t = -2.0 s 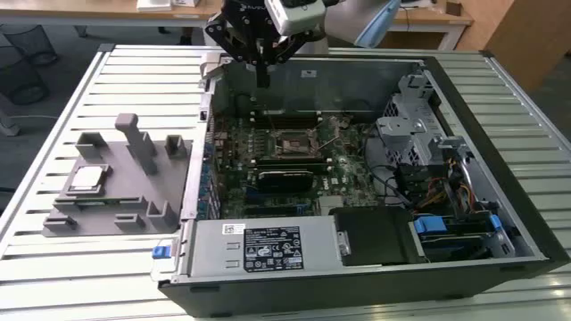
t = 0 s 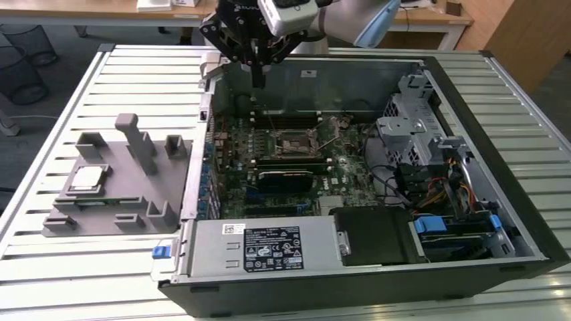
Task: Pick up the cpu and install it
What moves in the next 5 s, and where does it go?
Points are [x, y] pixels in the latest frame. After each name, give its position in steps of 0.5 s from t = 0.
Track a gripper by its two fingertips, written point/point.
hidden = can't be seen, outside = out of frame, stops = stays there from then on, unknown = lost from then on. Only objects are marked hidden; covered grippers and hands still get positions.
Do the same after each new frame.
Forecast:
gripper: [259, 91]/[258, 91] [257, 91]/[257, 91] [256, 91]/[255, 91] [254, 91]/[253, 91] [252, 92]/[252, 92] [250, 92]/[249, 92] [248, 92]/[248, 92] [246, 92]/[246, 92] [244, 92]/[244, 92] [240, 93]/[240, 93] [235, 93]/[235, 93]

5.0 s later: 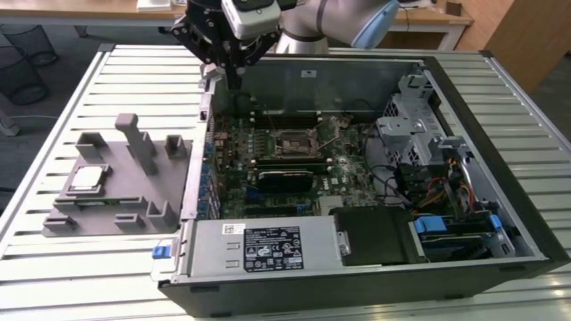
gripper: [235, 93]/[235, 93] [231, 93]/[230, 93] [227, 93]/[227, 93] [224, 93]/[224, 93] [222, 93]/[221, 93] [219, 94]/[219, 94] [217, 94]/[216, 94] [214, 94]/[213, 94] [212, 94]/[211, 94] stops

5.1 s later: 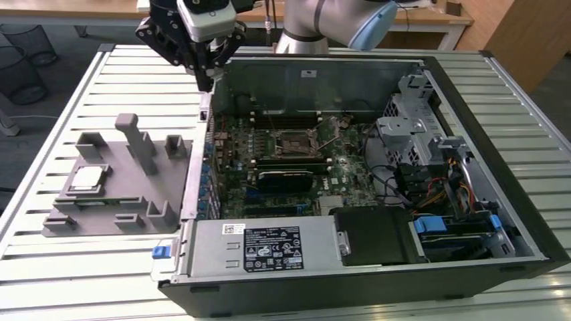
gripper: [208, 94]/[207, 94] [206, 95]/[205, 95] [203, 95]/[203, 95] [201, 95]/[201, 95] [198, 95]/[198, 95] [195, 95]/[195, 95] [192, 95]/[192, 95] [189, 96]/[188, 95] [185, 96]/[185, 96] [182, 96]/[181, 96] [179, 96]/[178, 96]

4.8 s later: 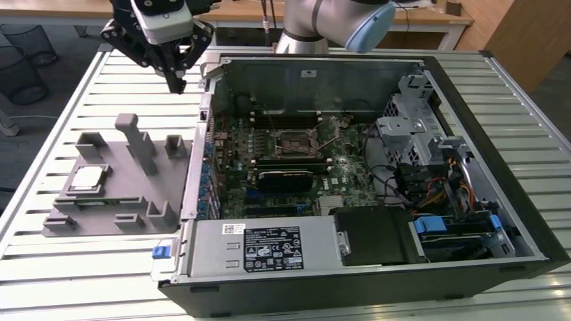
gripper: [180, 96]/[180, 96] [177, 96]/[176, 96] [173, 96]/[173, 96] [170, 96]/[170, 96] [167, 97]/[166, 97] [164, 97]/[163, 97] [161, 97]/[160, 97] [158, 97]/[157, 97] [154, 97]/[153, 97] [148, 97]/[148, 97] [139, 97]/[138, 97]

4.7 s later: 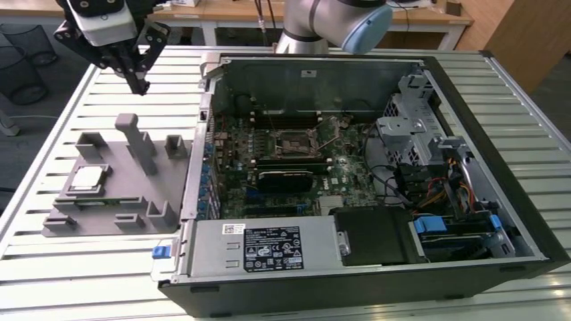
gripper: [145, 97]/[145, 97] [134, 97]/[134, 97] [123, 97]/[122, 97] [115, 97]/[114, 97] [106, 97]/[105, 97] [97, 97]/[96, 97] [88, 97]/[88, 97] [81, 98]/[80, 98] [73, 99]/[73, 99] [67, 99]/[67, 99] [62, 99]/[62, 99]

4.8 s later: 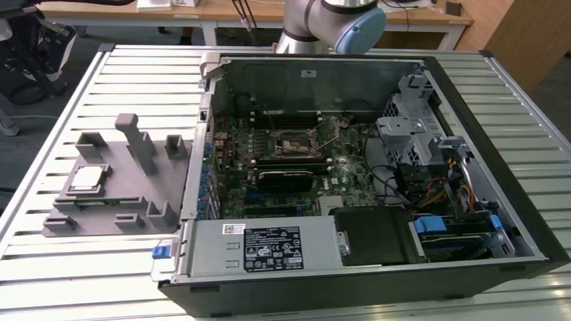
gripper: [64, 99]/[64, 99] [60, 99]/[59, 99] [55, 100]/[55, 100] [54, 100]/[54, 100] [54, 101]/[54, 101] [55, 104]/[55, 104] [56, 106]/[56, 106] [57, 107]/[57, 107] [53, 109]/[52, 109] [43, 111]/[43, 111] [47, 114]/[35, 114]

